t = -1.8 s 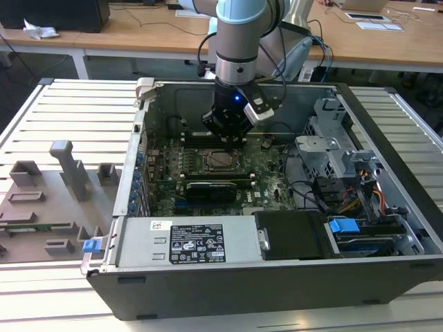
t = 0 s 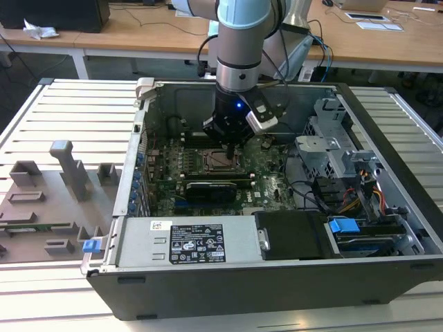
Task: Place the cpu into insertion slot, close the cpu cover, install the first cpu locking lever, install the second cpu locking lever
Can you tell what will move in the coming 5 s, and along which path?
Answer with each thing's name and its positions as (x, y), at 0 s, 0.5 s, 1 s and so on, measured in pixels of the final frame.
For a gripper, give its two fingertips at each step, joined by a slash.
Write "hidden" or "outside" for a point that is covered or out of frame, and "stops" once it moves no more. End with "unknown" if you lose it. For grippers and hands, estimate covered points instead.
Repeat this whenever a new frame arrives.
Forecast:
gripper: (230, 157)/(230, 157) (231, 160)/(230, 160) (232, 150)/(232, 151) (233, 144)/(233, 144) (233, 143)/(233, 143) (233, 143)/(233, 143) (233, 143)/(233, 143) (234, 148)/(234, 148) (235, 155)/(235, 155) (236, 163)/(236, 163) (235, 158)/(235, 158)

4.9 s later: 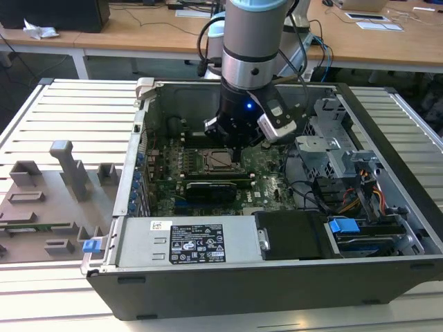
metal cpu locking lever: (220, 162) (220, 162) (220, 162) (220, 162) (220, 162) (220, 163) (219, 165) (218, 168) (217, 170) stops
gripper: (236, 159)/(235, 159) (235, 159)/(235, 159) (234, 164)/(234, 164) (234, 168)/(234, 168) (233, 171)/(233, 171) (230, 169)/(230, 169) (221, 172)/(221, 172) (214, 173)/(213, 173) (206, 173)/(206, 173) (201, 174)/(201, 174) (201, 172)/(200, 172)

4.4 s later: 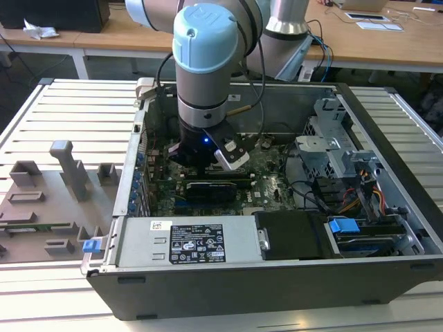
gripper: (202, 174)/(202, 174) (201, 172)/(200, 172) (200, 170)/(200, 170) (200, 170)/(200, 170) (201, 166)/(200, 166) (202, 167)/(202, 167) (205, 164)/(205, 164) (216, 163)/(216, 163) (227, 163)/(227, 163) (228, 156)/(228, 156) (229, 152)/(229, 152)

